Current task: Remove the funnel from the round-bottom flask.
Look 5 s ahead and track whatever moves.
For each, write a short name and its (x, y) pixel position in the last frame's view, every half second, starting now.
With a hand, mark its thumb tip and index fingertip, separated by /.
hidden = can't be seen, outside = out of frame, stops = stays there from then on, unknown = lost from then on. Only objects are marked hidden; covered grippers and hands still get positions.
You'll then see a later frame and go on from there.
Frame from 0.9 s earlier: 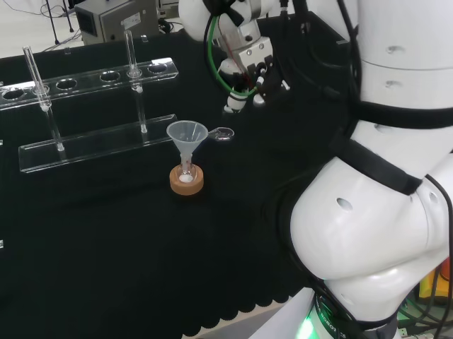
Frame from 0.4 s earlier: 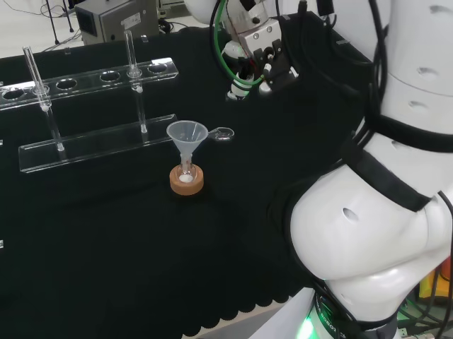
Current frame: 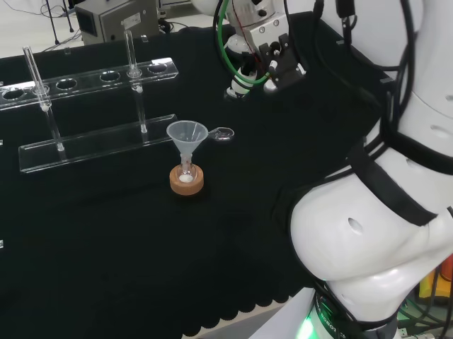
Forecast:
robot hand: (227, 97)/(249, 83) (212, 114)/(239, 97) (197, 124)/(226, 101) (192, 133)/(221, 106) (186, 139)/(215, 111) (182, 145)/(210, 115) (177, 150)/(204, 119) (180, 153)/(204, 123) (182, 157)/(199, 131) (188, 156)/(195, 137) (184, 153)/(191, 137)

